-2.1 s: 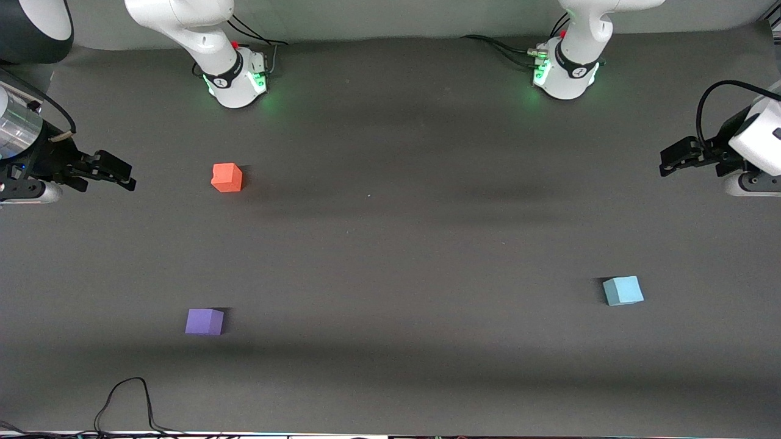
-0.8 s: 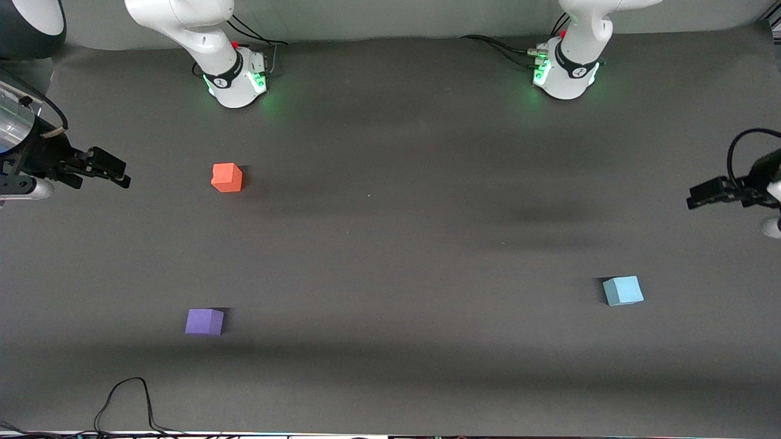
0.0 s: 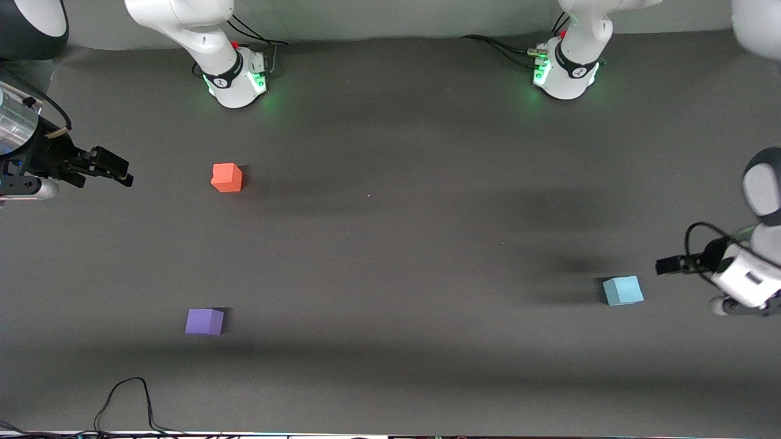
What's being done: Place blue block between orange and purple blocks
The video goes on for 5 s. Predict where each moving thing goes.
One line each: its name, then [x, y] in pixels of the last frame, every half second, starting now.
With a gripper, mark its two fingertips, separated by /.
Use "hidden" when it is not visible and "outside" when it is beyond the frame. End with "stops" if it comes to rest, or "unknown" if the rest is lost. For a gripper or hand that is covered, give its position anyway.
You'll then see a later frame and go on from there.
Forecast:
light blue block: [622, 290] [622, 290] [622, 290] [624, 291] [627, 282] [628, 261] [464, 209] hidden hidden hidden [372, 218]
robot's left gripper: [661, 268]/[704, 266] [620, 289]/[656, 287] [611, 291]/[644, 289] [613, 292]/[634, 290] [635, 293]/[655, 291] [621, 261]/[646, 260] [441, 213]/[464, 209] [357, 198]/[376, 195] [359, 216]/[377, 213] [359, 220]/[383, 216] [369, 231]/[404, 223]
robot's right gripper: [85, 183]/[130, 183] [83, 183]/[127, 182] [70, 181]/[113, 183] [71, 181]/[115, 182] [73, 181]/[117, 182] [73, 181]/[117, 181] [72, 180]/[116, 180] [73, 180]/[117, 180] [75, 180]/[119, 180] [76, 180]/[119, 180] [81, 180]/[125, 179]

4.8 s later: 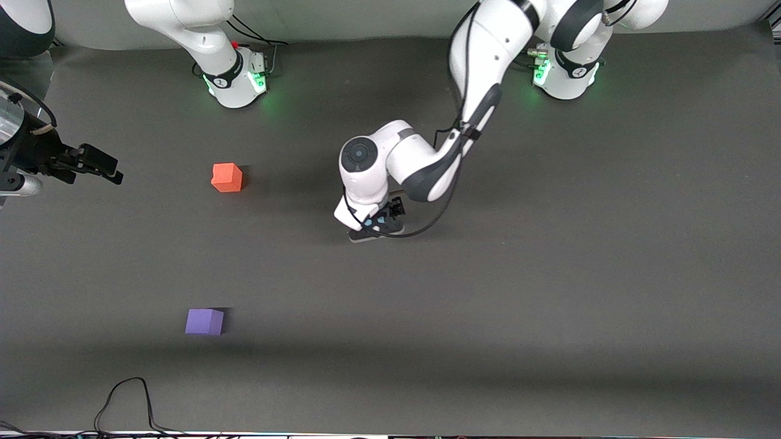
light blue block: [372, 218] [372, 218] [372, 218] [372, 218] [372, 218] [370, 219] [349, 221] [288, 228] [215, 235] stops
robot's left gripper: [358, 225]/[390, 218] [443, 241]/[482, 231] [619, 241]/[662, 232] [663, 212]/[712, 207] [666, 188]/[716, 185] [663, 189]/[714, 186] [661, 189]/[711, 186] [662, 189]/[712, 187] [668, 188]/[721, 188] stops
robot's right gripper: [76, 180]/[119, 180] [131, 178]/[177, 171] [264, 190]/[307, 180] [340, 219]/[377, 212] [352, 221]/[384, 218] [360, 218]/[387, 216] [356, 222]/[374, 222] [272, 226]/[293, 226] [191, 236]/[210, 236] [214, 234]/[230, 234] [208, 234]/[224, 235]

